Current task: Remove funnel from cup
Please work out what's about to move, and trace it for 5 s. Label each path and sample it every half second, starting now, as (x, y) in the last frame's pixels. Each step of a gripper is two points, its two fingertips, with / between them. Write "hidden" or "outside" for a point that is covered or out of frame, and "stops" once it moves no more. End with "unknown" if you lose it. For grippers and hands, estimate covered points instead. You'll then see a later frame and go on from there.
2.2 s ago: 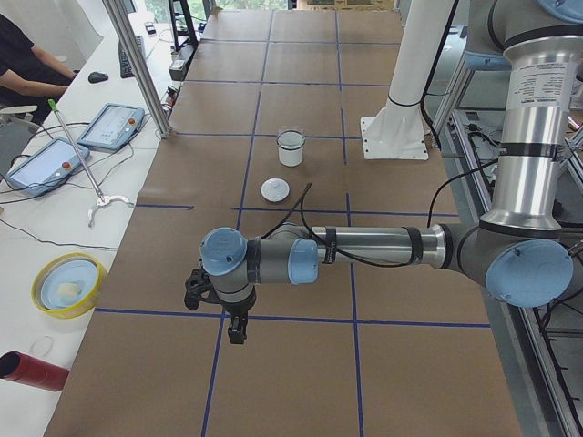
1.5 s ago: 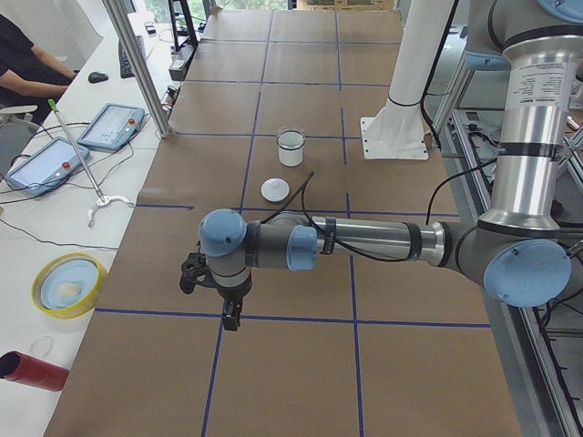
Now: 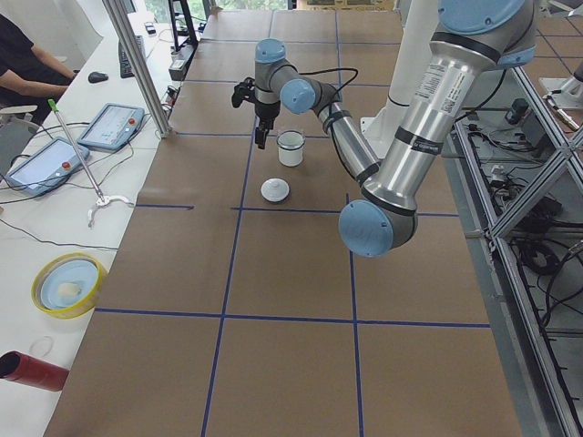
clear funnel: (291, 137) (291, 137) (291, 137) (291, 137) (291, 137) (292, 136) (293, 131) (282, 120) (264, 113) (230, 122) (228, 138)
robot's left gripper: (263, 148)/(271, 130) (272, 145)/(279, 129) (282, 147)/(288, 132) (283, 150)/(287, 139) (284, 149)/(286, 143) (285, 144)/(285, 144) (286, 139)/(287, 139) (276, 127)/(276, 127) (255, 118)/(255, 117) (219, 134)/(220, 133) (208, 160)/(208, 159)

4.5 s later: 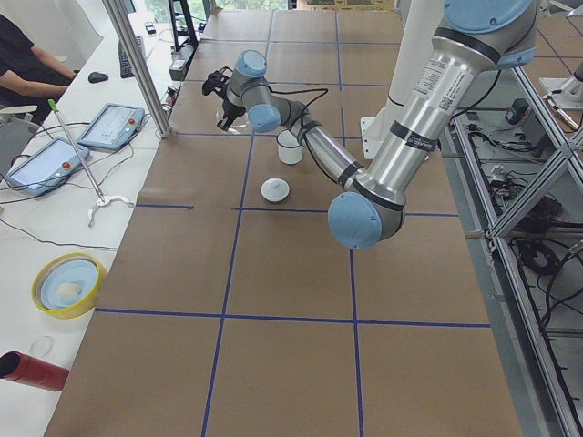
clear funnel: (230, 121) (228, 136) (225, 152) (223, 162) (220, 167) (219, 170) stops
robot's left gripper: (222, 132)/(222, 131) (207, 158)/(207, 157) (224, 173)/(225, 172) (228, 178)/(228, 177) (224, 183)/(224, 182) (222, 188)/(224, 179) (221, 186)/(228, 167) (234, 184)/(242, 165) (253, 177)/(259, 159) (263, 178)/(268, 161) (265, 185)/(269, 169)

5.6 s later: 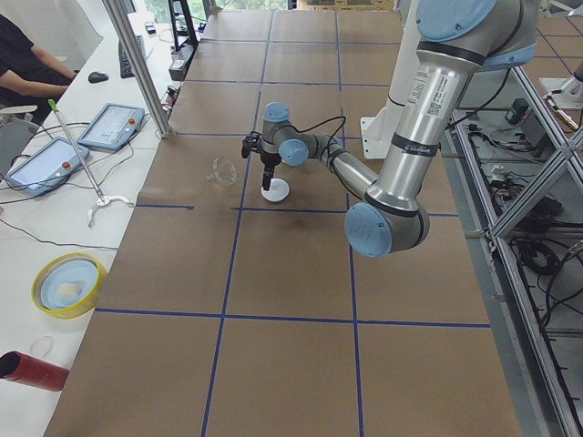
white round lid: (275, 189) (275, 189) (275, 189) (275, 189) (275, 189) (275, 189) (276, 189) (278, 188) (279, 182) (281, 154) (286, 138)
robot's left gripper: (266, 190)/(271, 173) (268, 192)/(272, 175) (268, 192)/(272, 178) (269, 191)/(272, 178) (271, 192)/(274, 178) (274, 192)/(277, 180) (275, 190)/(277, 182) (278, 187)/(280, 181) (278, 176)/(280, 170) (281, 146)/(282, 139) (288, 126)/(288, 120)

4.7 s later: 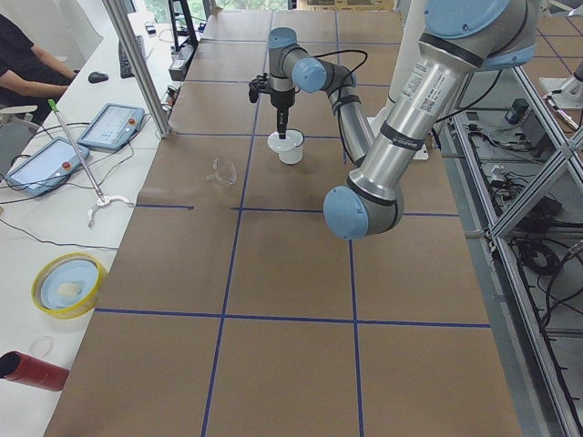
white round lid: (282, 141) (288, 136) stops

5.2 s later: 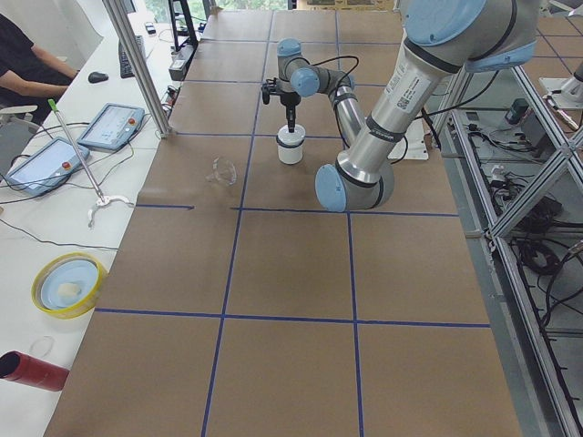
robot's left gripper: (292, 133)/(292, 127) (292, 133)/(292, 127) (292, 135)/(291, 121) (293, 134)/(292, 119) (297, 131)/(296, 115) (299, 132)/(299, 116) (300, 132)/(299, 117) (301, 129)/(301, 112) (281, 132)/(283, 113) (241, 161)/(251, 145) (215, 225)/(232, 205)

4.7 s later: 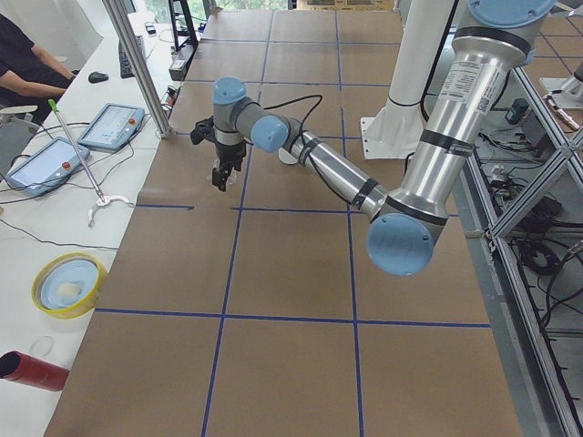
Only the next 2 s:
robot's left gripper: (225, 186)/(239, 168) (212, 269)/(230, 244) (229, 325)/(244, 294) (243, 334)/(256, 301) (245, 335)/(257, 301)

